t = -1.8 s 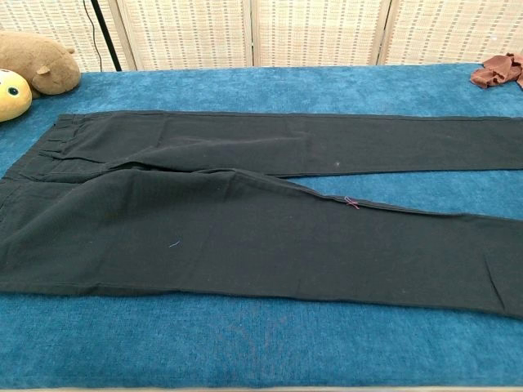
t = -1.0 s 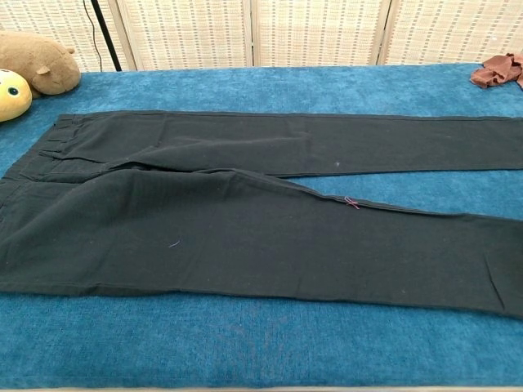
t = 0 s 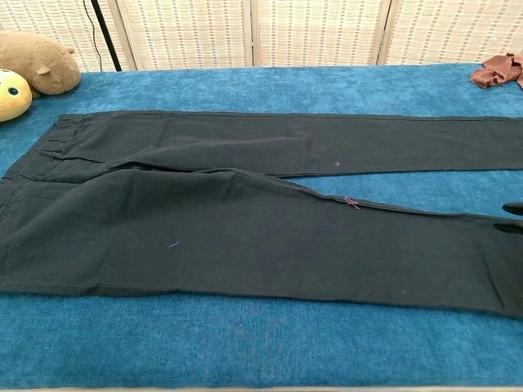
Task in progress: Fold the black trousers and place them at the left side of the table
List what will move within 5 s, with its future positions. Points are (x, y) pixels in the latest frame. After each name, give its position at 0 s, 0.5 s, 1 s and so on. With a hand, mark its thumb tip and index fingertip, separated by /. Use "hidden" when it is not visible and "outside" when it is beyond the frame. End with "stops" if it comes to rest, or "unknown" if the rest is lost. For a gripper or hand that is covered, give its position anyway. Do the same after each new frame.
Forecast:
right robot hand: (494, 226)/(503, 207) (499, 237)/(504, 211) (505, 246)/(505, 215) (515, 259)/(508, 226) outside outside outside outside outside outside outside

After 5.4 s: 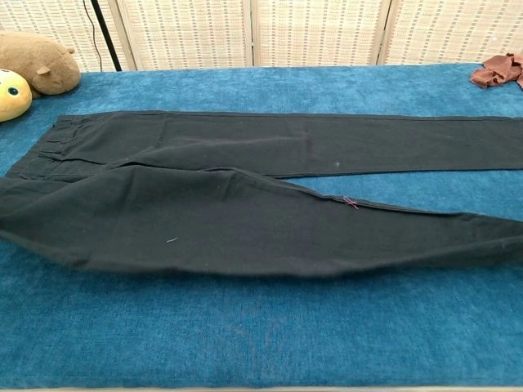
black trousers: (239, 194) (253, 163) (248, 149) (228, 136) (221, 133) (219, 132) (219, 133) (219, 134) (226, 137) (253, 148) (253, 148)
left robot hand: outside outside (31, 87)/(39, 72) (39, 70)/(46, 56) (40, 67)/(46, 54) (41, 68)/(47, 56) (40, 68)/(46, 56) (42, 70)/(47, 57) (49, 80)/(55, 67) (54, 99)/(61, 43) (53, 145)/(71, 75)
right robot hand: outside (521, 163)/(516, 150) (499, 127)/(493, 118) (484, 111)/(479, 102) (478, 110)/(473, 102) (471, 112)/(465, 104) (461, 115)/(451, 96) (475, 131)/(451, 66) (504, 131)/(484, 55) outside outside

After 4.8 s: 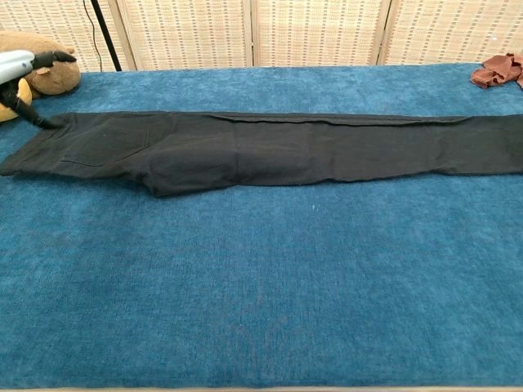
black trousers: (253, 148) (253, 148) (253, 148) (253, 148) (253, 147) (253, 147) (253, 145) (237, 140) (214, 145) (184, 152) (168, 152)
left robot hand: (63, 126)/(76, 60) (38, 175)/(65, 99) (38, 181)/(62, 105) (43, 175)/(65, 109) (35, 161)/(54, 102) (30, 151)/(51, 123) (15, 136)/(25, 121) outside outside outside outside

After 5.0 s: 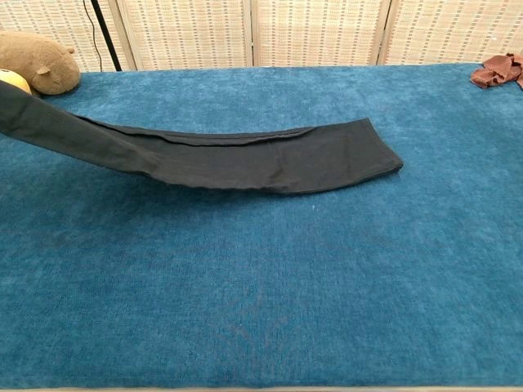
black trousers: (168, 152) (157, 149) (144, 157) (123, 155) (155, 137) (198, 144) (212, 159) (215, 163) stops
left robot hand: outside outside outside outside outside outside (308, 65)/(374, 8) (299, 60)/(337, 0) (165, 113)/(223, 19) (81, 172)/(142, 90) (63, 202)/(125, 128)

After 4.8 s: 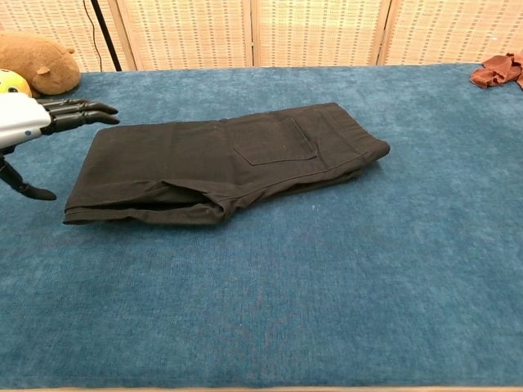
black trousers: (215, 163) (215, 163) (215, 163) (216, 162) (218, 162) (208, 164) (150, 178) (123, 188) (149, 177) (175, 168) (192, 170)
left robot hand: (56, 198)/(119, 122) (73, 209)/(133, 138) (83, 211)/(134, 159) (88, 199)/(116, 173) (93, 188)/(110, 175) (82, 186)/(101, 175) (34, 193)/(56, 181) outside (53, 120)/(67, 114) (170, 114)/(189, 107) (233, 126)/(263, 103)

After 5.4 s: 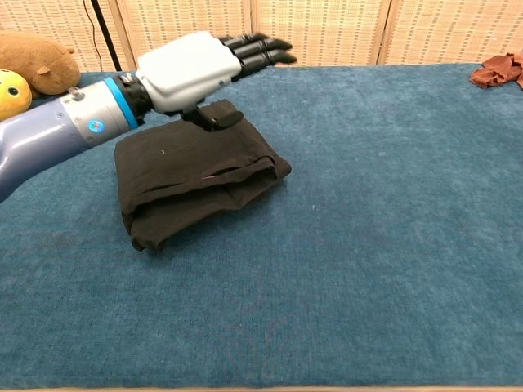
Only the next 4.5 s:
black trousers: (195, 170) (195, 170) (195, 170) (195, 170) (195, 170) (197, 171) (197, 171) (197, 171) (202, 168) (206, 165)
left robot hand: (243, 115)/(297, 60) (140, 145)/(189, 81) (100, 188)/(151, 132) (108, 201)/(158, 152) (115, 200)/(160, 162) (134, 202)/(176, 174) (133, 204)/(175, 175) (133, 203)/(177, 173) (139, 191)/(182, 172) (149, 173)/(178, 165)

